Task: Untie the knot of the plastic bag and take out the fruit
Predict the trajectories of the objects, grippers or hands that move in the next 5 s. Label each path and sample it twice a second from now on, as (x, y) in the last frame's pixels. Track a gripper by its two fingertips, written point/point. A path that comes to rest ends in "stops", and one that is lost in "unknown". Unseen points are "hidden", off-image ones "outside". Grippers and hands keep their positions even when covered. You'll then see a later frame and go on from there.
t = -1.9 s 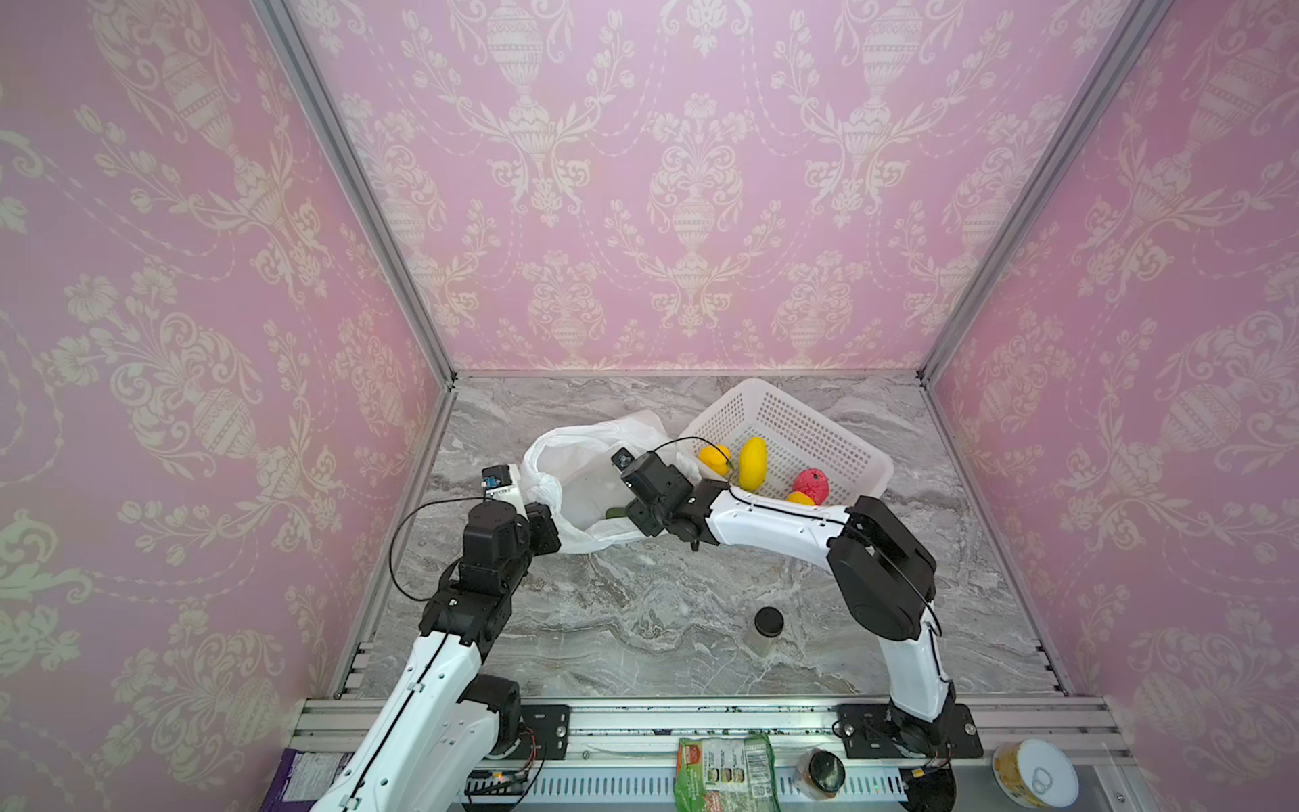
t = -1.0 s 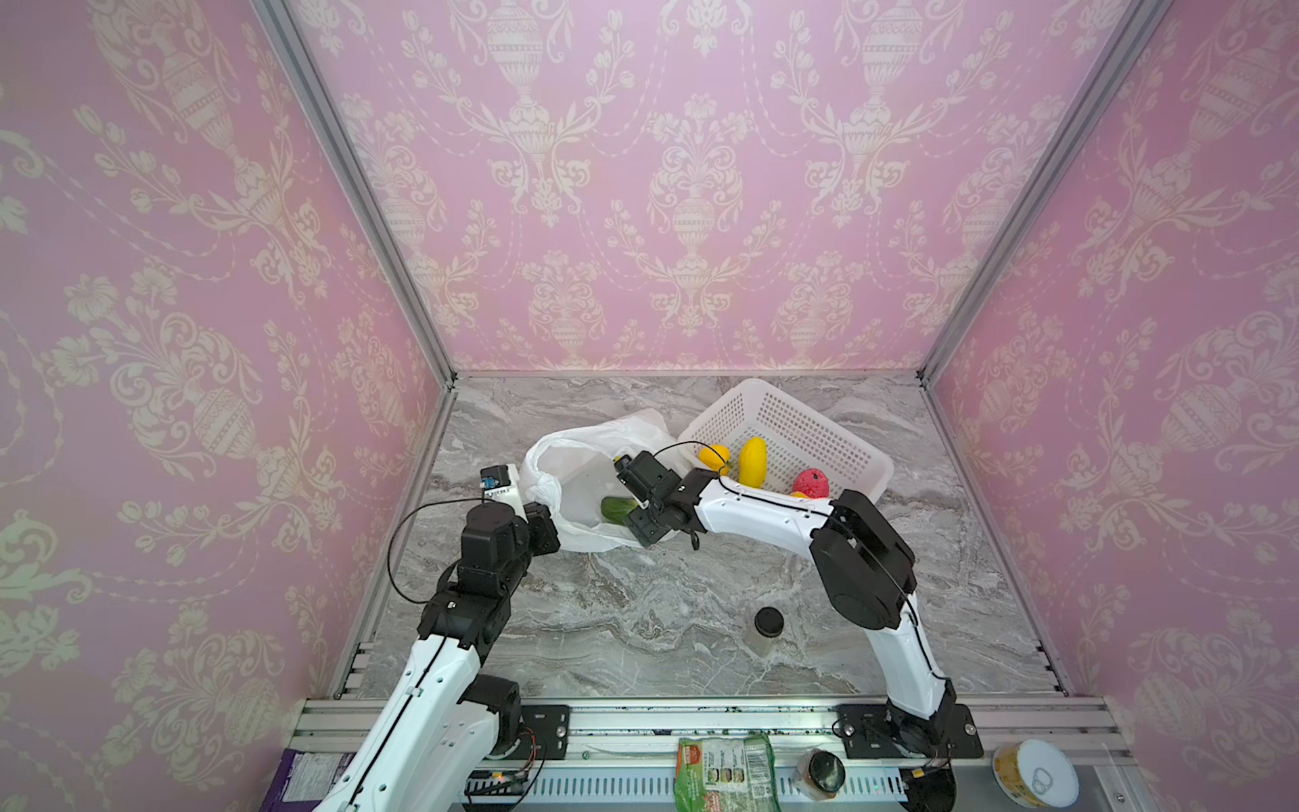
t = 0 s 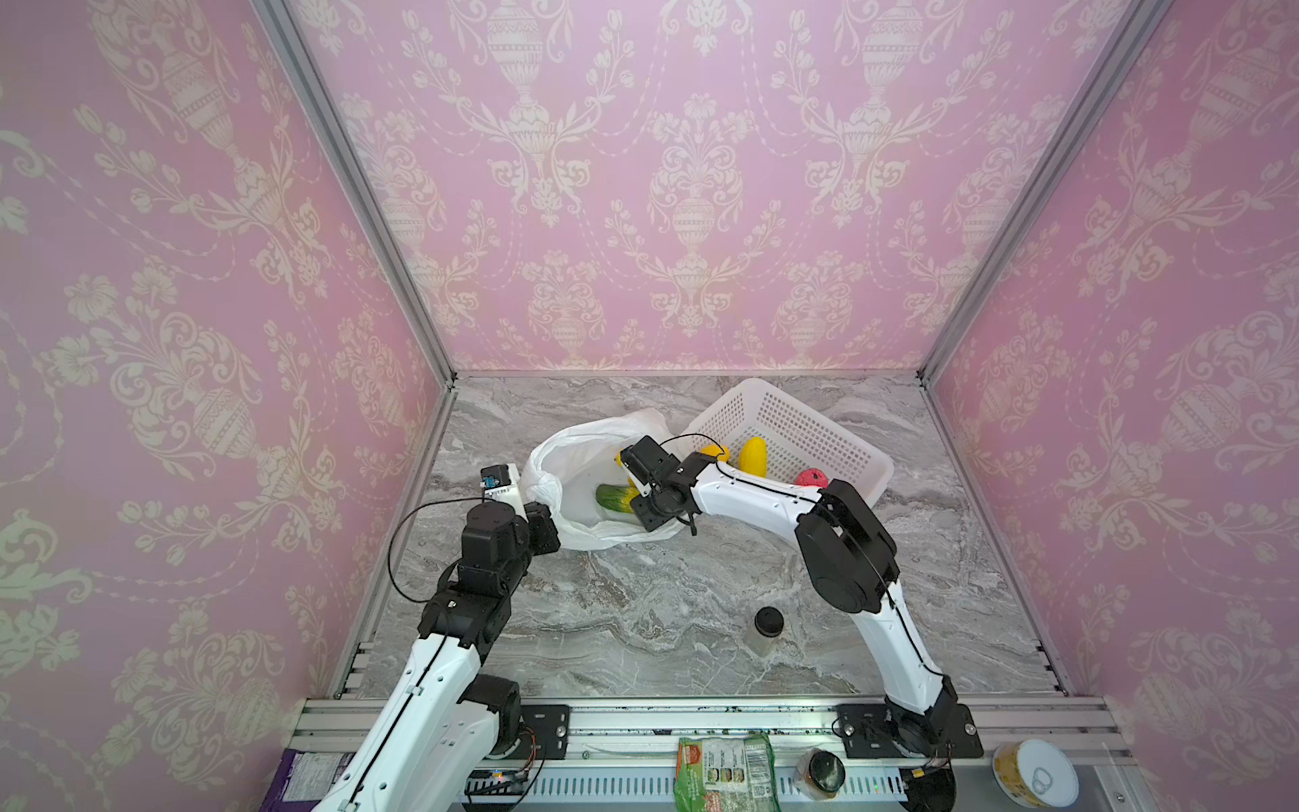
robot's right gripper: (643, 515)/(660, 503) (621, 490)/(624, 486) (618, 485)/(620, 482) (609, 468)/(611, 466) (614, 479)/(616, 476) (618, 477)/(621, 473) (605, 524)/(626, 496) (628, 551)/(650, 518) (590, 491)/(618, 460) (597, 491)/(624, 461) (604, 503)/(618, 487)

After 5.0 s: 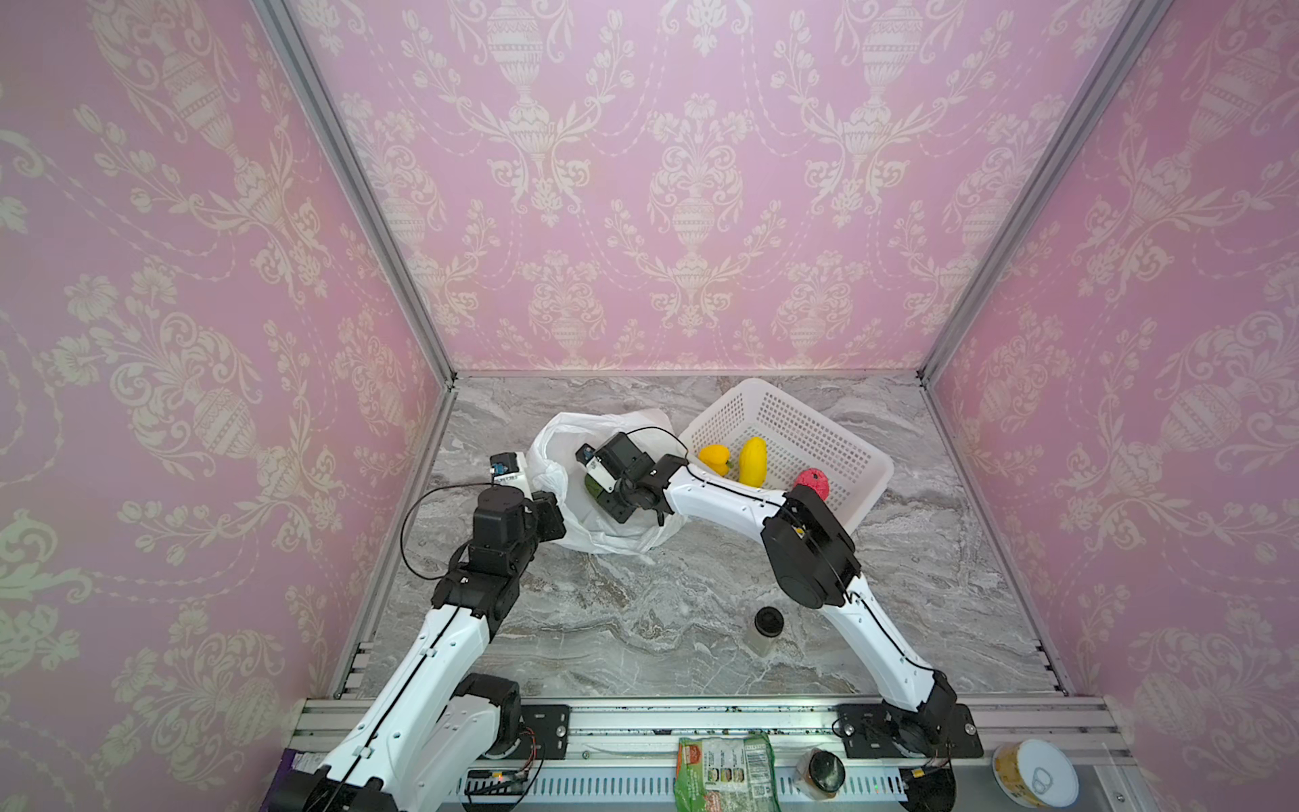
green and orange papaya: (609, 493) hidden hidden hidden (576, 459) (580, 457) (585, 455) (616, 493) (696, 455) (757, 447) hidden
robot's right gripper: (604, 503)/(618, 487) (558, 489)/(567, 477) (535, 469)/(543, 456) (540, 475)/(548, 463) (553, 459)/(561, 448) (550, 451)/(559, 440) (568, 465)/(577, 454) (615, 508)/(624, 494) (666, 488)/(678, 476) (753, 458)/(769, 457) (750, 451)/(790, 456)

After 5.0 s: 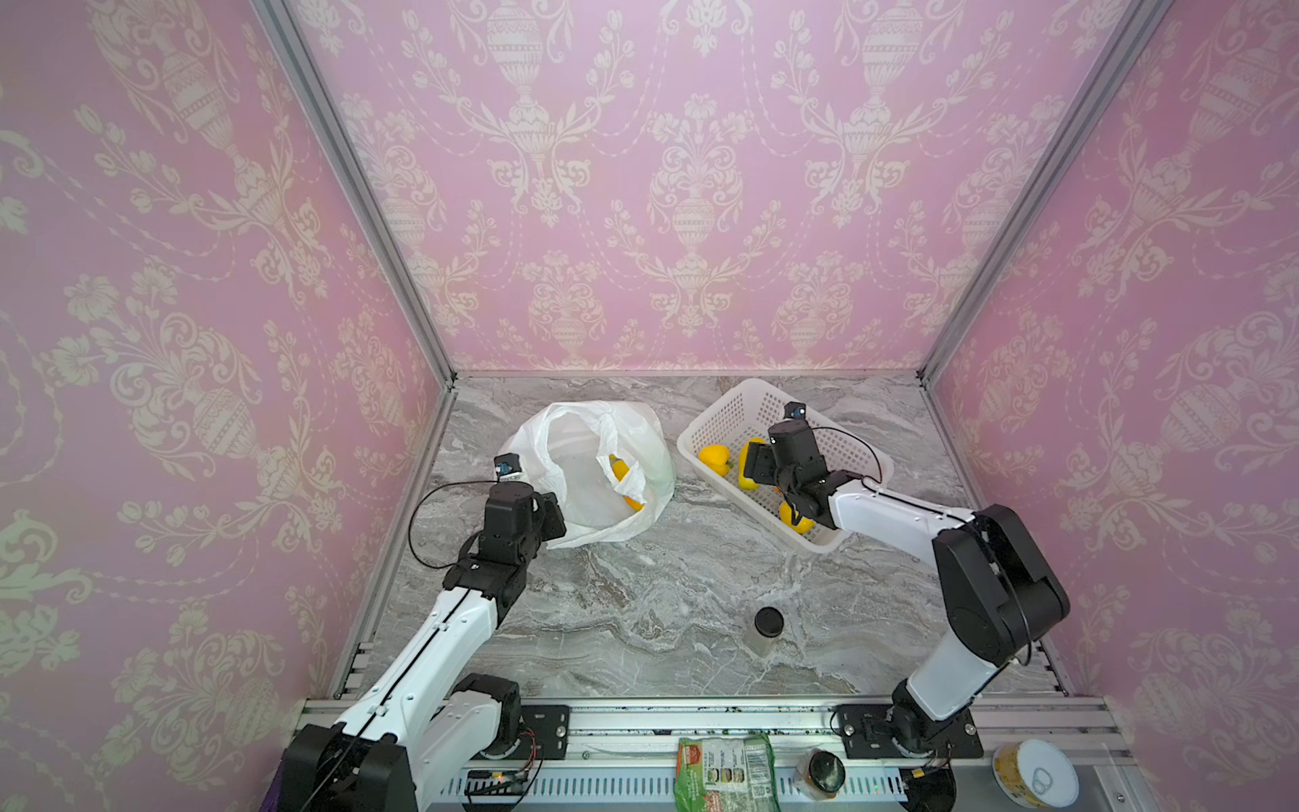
long orange mango: (627, 483) (627, 483) hidden hidden hidden hidden (574, 441) (573, 439) (573, 438) hidden (585, 438)
robot's right gripper: (750, 451)/(790, 456) (610, 506)/(633, 478) (591, 512)/(600, 499) (605, 493)/(619, 478) (619, 487)/(643, 465) (634, 476)/(652, 461) (591, 463)/(598, 457) (558, 434)/(566, 428) (562, 439)/(569, 433) (560, 424)/(567, 418) (576, 440)/(584, 433)

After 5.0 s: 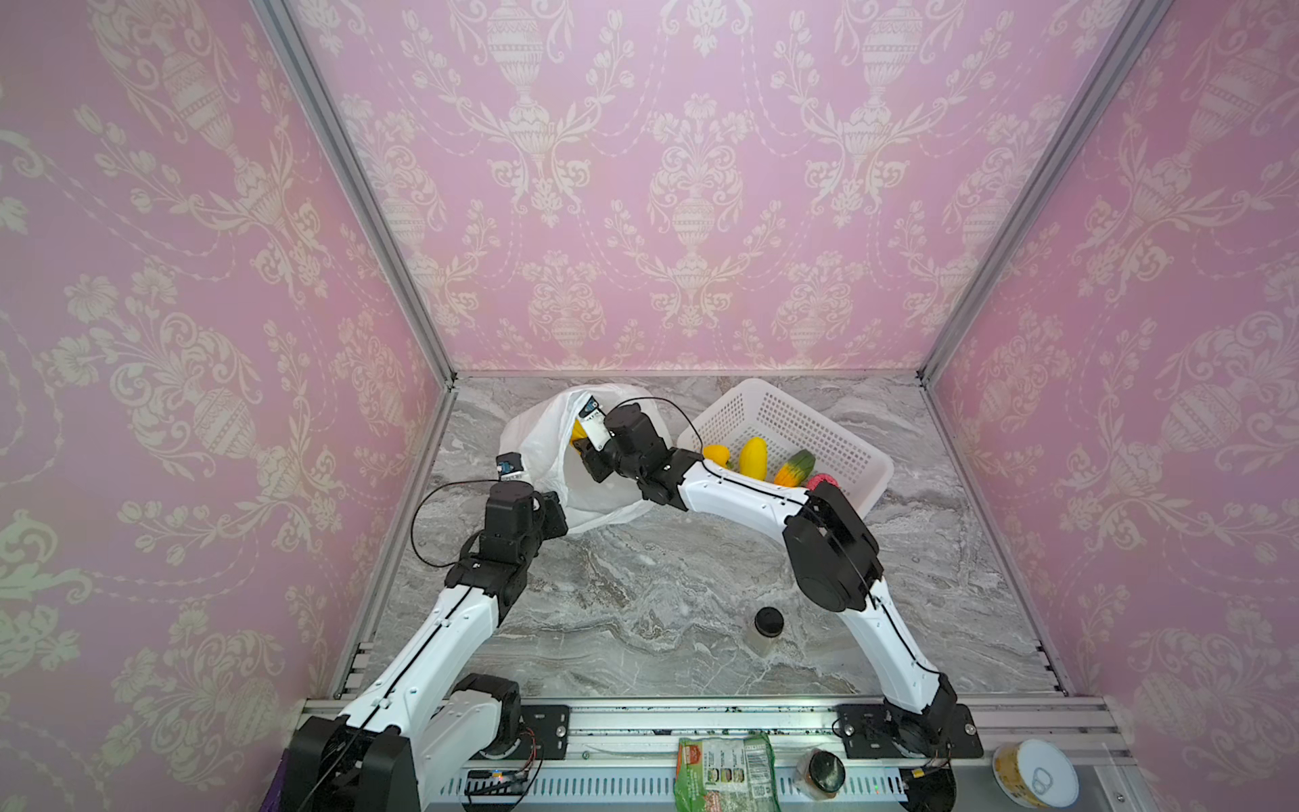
long orange mango: (585, 438) (611, 475) (685, 462) (785, 448) hidden hidden (804, 473) stops
green apple: hidden hidden (617, 487) (624, 483) (627, 481) (627, 481) (627, 481) (627, 481) hidden (652, 445) hidden
long yellow fruit: hidden hidden (631, 471) (631, 471) (631, 471) (631, 471) (631, 471) (632, 468) (636, 457) (647, 447) (653, 441)
robot's right gripper: (576, 440)/(584, 433) (609, 481)/(616, 473) (653, 489)/(661, 481) (804, 437)/(815, 440) (786, 455)/(814, 464) (779, 434)/(820, 443) (656, 473)/(673, 466) (579, 502)/(583, 500) (604, 480)/(630, 469) (622, 470)/(661, 456) (645, 469)/(674, 459)

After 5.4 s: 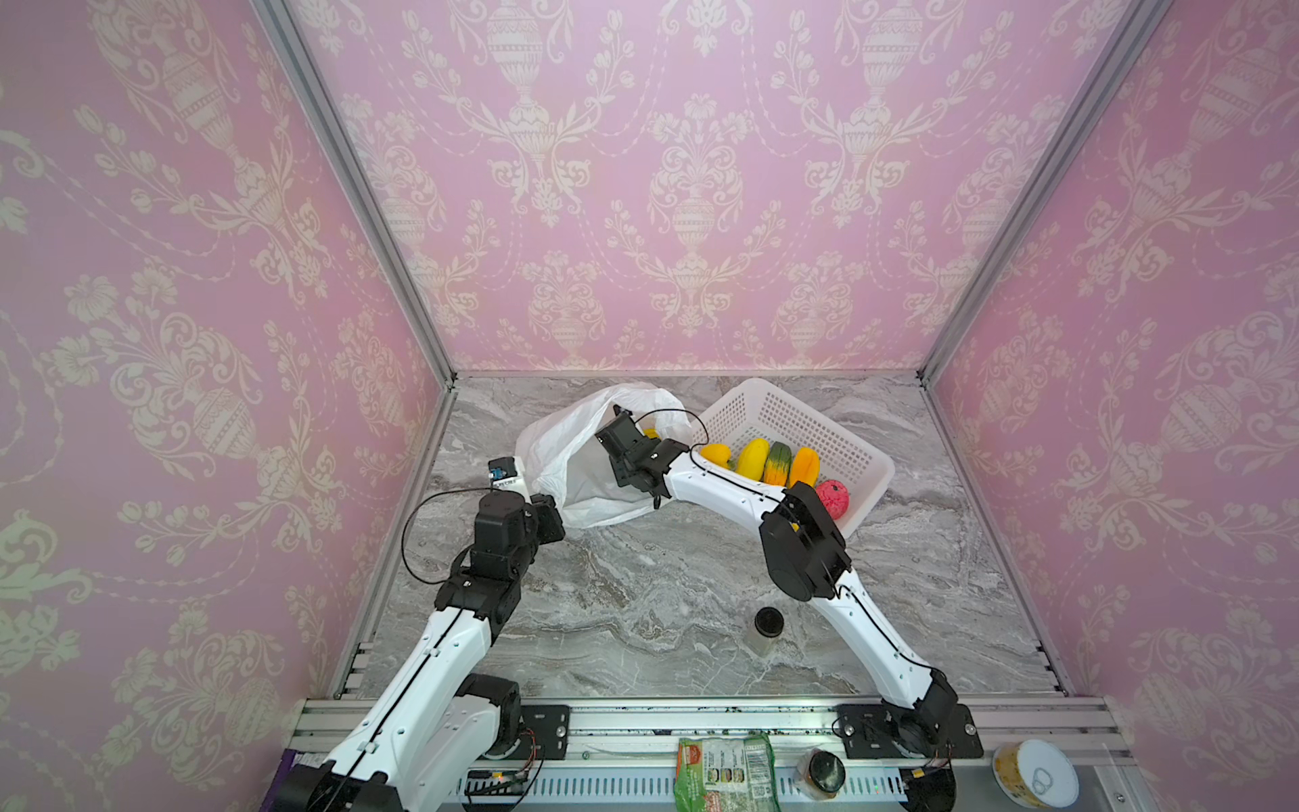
green apple: hidden hidden hidden (652, 432) (627, 471) (605, 512) (678, 465) (750, 462) (794, 461) hidden hidden
long yellow fruit: (652, 438) (652, 437) (652, 435) (649, 441) hidden (645, 479) stops
robot's right gripper: (625, 458)/(648, 450) (588, 422)/(612, 414) (622, 446)/(645, 437) (642, 429)/(667, 422) (617, 482)/(640, 468) (599, 524)/(618, 506) (666, 477)/(690, 459) (800, 435)/(827, 441) (778, 453)/(801, 460) (773, 455)/(815, 467) (781, 443)/(808, 449)

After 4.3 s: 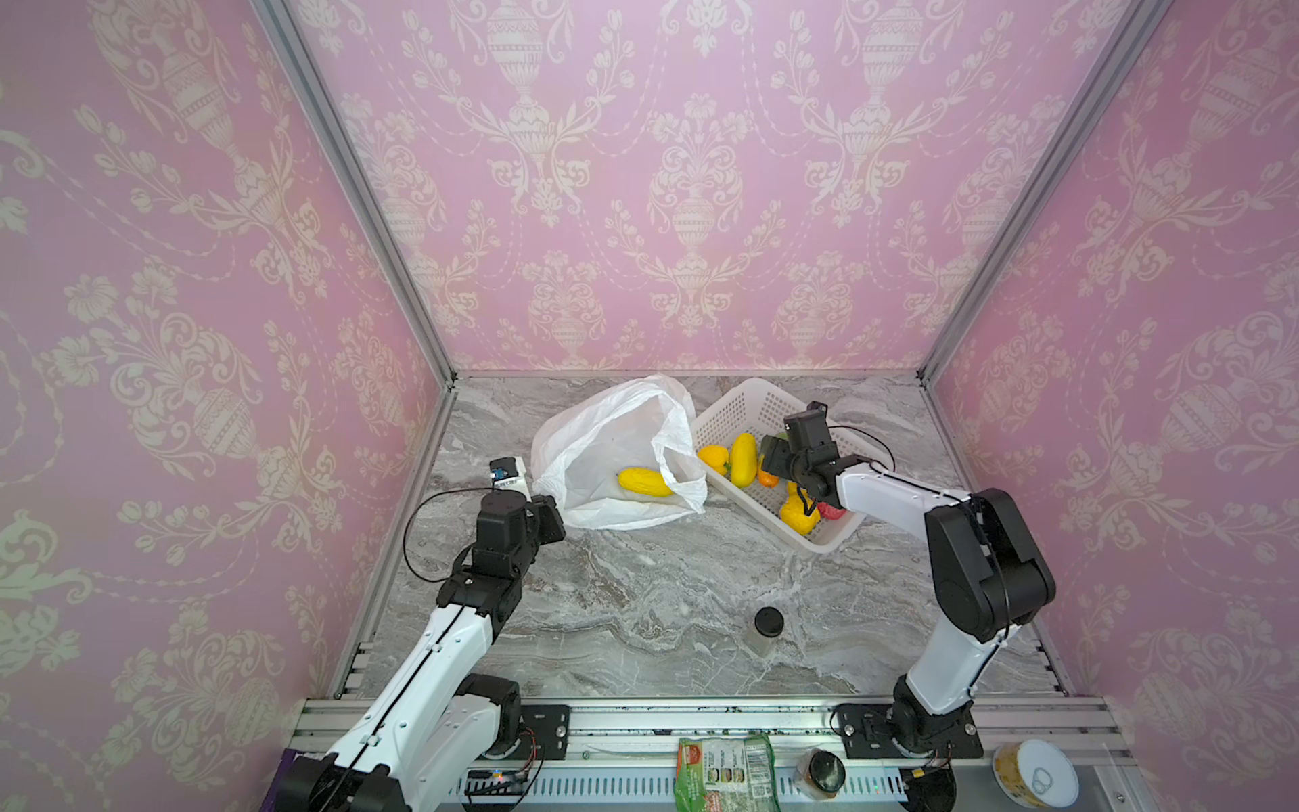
long yellow fruit: (645, 481) (645, 481) (645, 481) (645, 481) (643, 481) hidden hidden (636, 481) (635, 483) (622, 490) (677, 463)
robot's right gripper: (770, 452)/(806, 462) (781, 446)/(819, 455) (783, 456)/(803, 461) (742, 443)/(770, 443) (620, 500)/(636, 482) (624, 504)/(635, 491) (626, 494)/(651, 469) (637, 495)/(661, 475) (645, 500)/(656, 490) (625, 517)/(634, 505) (674, 480)/(686, 470)

